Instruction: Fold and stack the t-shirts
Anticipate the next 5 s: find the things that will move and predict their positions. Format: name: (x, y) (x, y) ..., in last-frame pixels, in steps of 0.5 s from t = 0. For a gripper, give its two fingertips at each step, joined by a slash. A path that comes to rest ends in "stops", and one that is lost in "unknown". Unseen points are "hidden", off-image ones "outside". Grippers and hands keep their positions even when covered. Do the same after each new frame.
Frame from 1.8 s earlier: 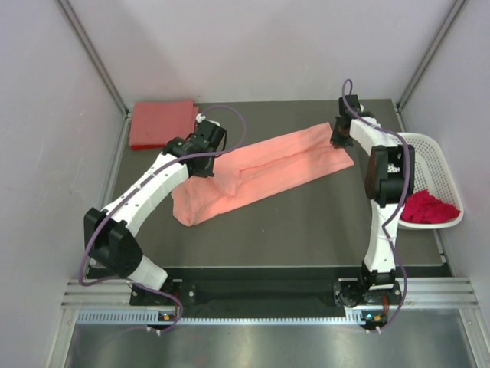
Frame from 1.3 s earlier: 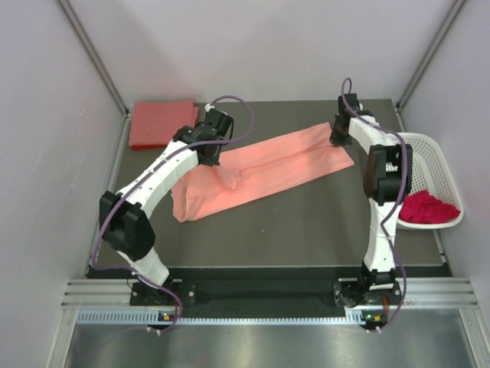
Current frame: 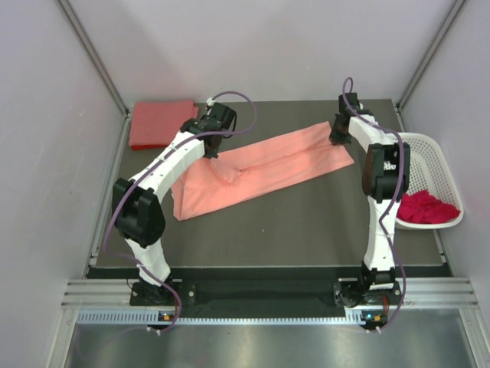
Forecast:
robot's left gripper: (199, 154)/(199, 154) (195, 154)/(195, 154) (194, 153)/(194, 153) (206, 149)/(206, 149) (202, 153)/(202, 153) (191, 158)/(197, 159) (182, 161)/(205, 156) (188, 193)/(203, 179) (177, 219)/(188, 206) (176, 211)/(188, 199) (181, 203)/(193, 193)
robot's right gripper: (335, 144)/(335, 144) (335, 143)/(335, 143) (330, 140)/(336, 142) (331, 129)/(341, 133) (321, 130)/(332, 134) (313, 134)/(324, 138) (308, 136)/(323, 138) (304, 131)/(321, 130) (264, 156)/(277, 157) (225, 167)/(235, 173) (222, 178)/(230, 185)

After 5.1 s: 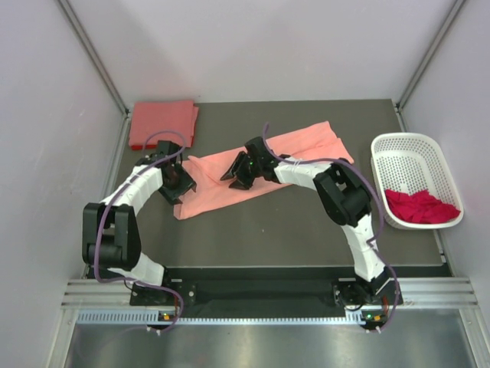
robot's left gripper: (182, 202)/(194, 192) (181, 201)/(193, 191) (177, 197)/(189, 186) (181, 182)/(193, 170) (189, 185)/(200, 173) (192, 180)/(205, 171) (195, 177)/(208, 169) (194, 173)/(207, 167) (201, 171)/(206, 168) (196, 175)/(201, 171) (196, 183)/(207, 175)
robot's right gripper: (221, 180)/(229, 186) (219, 178)/(224, 183) (222, 181)/(222, 181) (238, 178)/(238, 178) (238, 173)/(242, 175) (252, 174)/(258, 177) (269, 177)/(274, 180) (270, 180)/(275, 182) (273, 182)/(278, 184) (272, 181)/(277, 184) (241, 160)/(249, 162)

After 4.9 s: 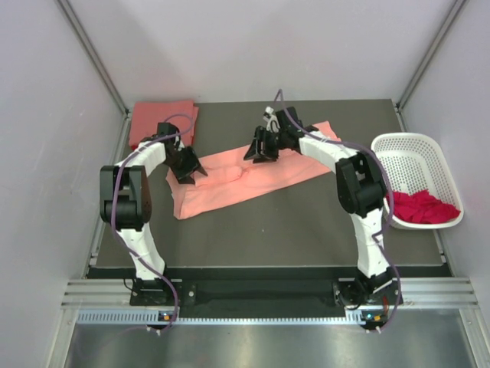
robot's left gripper: (196, 183)/(206, 175) (202, 179)/(203, 178) (197, 172)/(199, 171) (201, 169)/(203, 166) (200, 170)/(202, 167) (200, 170)/(202, 167) (198, 173)/(200, 171) (193, 179)/(196, 176) (190, 168)/(194, 165) (202, 175)/(205, 171) (190, 164)/(198, 159)
robot's right gripper: (245, 159)/(253, 162) (239, 171)/(247, 173) (231, 168)/(237, 172) (234, 171)/(242, 175) (233, 177)/(240, 181) (229, 172)/(235, 175) (236, 172)/(236, 172) (238, 172)/(240, 173) (241, 168)/(247, 169) (232, 169)/(233, 170) (234, 170)/(238, 172)

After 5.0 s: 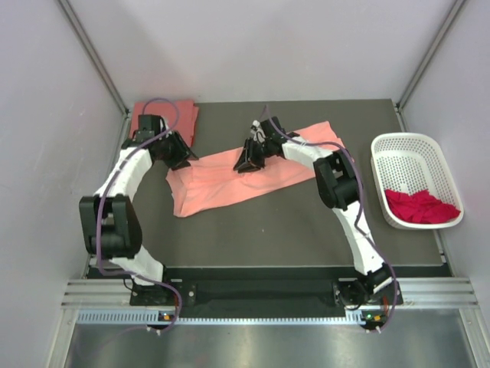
robot's left gripper: (191, 165)/(198, 159) (192, 213)/(198, 206) (178, 216)/(190, 202) (177, 217)/(185, 200) (179, 222)/(187, 205) (191, 187)/(207, 175) (206, 181)/(225, 174) (209, 184)/(227, 178) (205, 185)/(224, 180) (200, 183)/(219, 178) (173, 209)/(187, 195)
robot's right gripper: (235, 169)/(239, 171) (276, 136)/(284, 137) (315, 138)/(325, 138) (314, 148)/(325, 149) (310, 152)/(326, 150) (290, 163)/(313, 156) (288, 163)/(310, 154) (289, 167)/(310, 158) (289, 171)/(311, 165) (289, 172)/(312, 167) (305, 139)/(329, 137)

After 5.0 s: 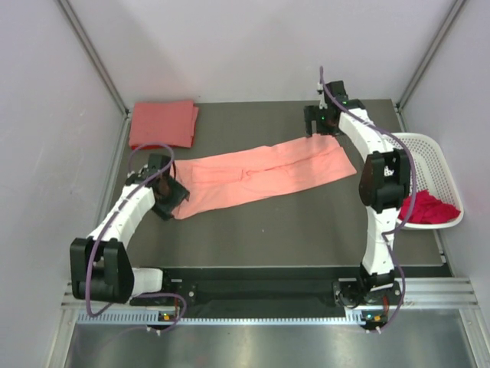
robot's left gripper: (174, 215)/(186, 200) (178, 223)/(188, 206) (179, 227)/(188, 213) (177, 225)/(186, 212) (177, 226)/(186, 212) (177, 221)/(184, 209) (178, 220)/(183, 211) (176, 219)/(180, 213) (171, 209)/(171, 209) (162, 210)/(162, 210) (162, 209)/(162, 209)
robot's right gripper: (307, 137)/(331, 136) (308, 135)/(331, 135) (317, 134)/(336, 134) (319, 133)/(335, 135) (324, 133)/(347, 135) (327, 138)/(348, 142) (328, 138)/(348, 141) (328, 141)/(347, 145) (335, 160)/(350, 162) (342, 181)/(356, 185) (341, 177)/(354, 181)

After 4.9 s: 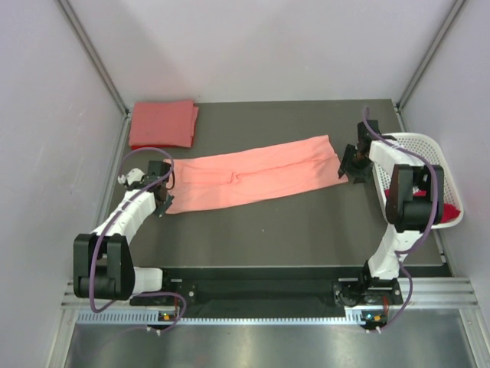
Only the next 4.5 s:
salmon pink t-shirt: (254, 175) (254, 175) (254, 175) (256, 181) (257, 187) (250, 195) (243, 211) (241, 219) stops
robot's left gripper: (162, 210)/(162, 210) (162, 208)/(162, 208) (162, 208)/(162, 208) (163, 207)/(163, 207) (169, 204)/(169, 204) (164, 189)/(164, 189) (162, 178)/(162, 178) (157, 177)/(157, 177) (144, 181)/(156, 174) (153, 190)/(163, 180)
robot's right gripper: (341, 178)/(354, 182) (342, 181)/(351, 185) (343, 178)/(348, 180) (346, 183)/(346, 183) (348, 215)/(349, 215) (321, 247)/(322, 247) (295, 286)/(295, 286) (262, 270)/(275, 261) (227, 153)/(239, 148) (214, 150)/(225, 147)

